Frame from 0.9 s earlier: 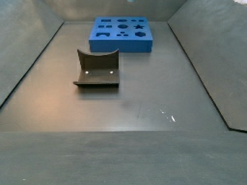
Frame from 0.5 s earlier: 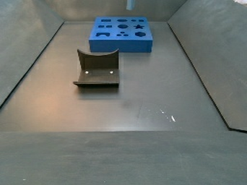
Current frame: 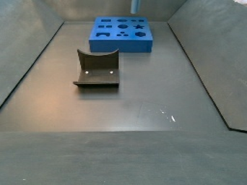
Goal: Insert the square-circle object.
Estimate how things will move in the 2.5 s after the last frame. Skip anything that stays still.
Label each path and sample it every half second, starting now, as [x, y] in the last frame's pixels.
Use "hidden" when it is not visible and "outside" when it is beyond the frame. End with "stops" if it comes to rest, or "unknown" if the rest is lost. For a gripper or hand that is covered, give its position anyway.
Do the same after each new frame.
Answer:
light blue square-circle peg: [135, 6] [138, 11] [138, 11] [137, 10] [138, 9] [139, 9]

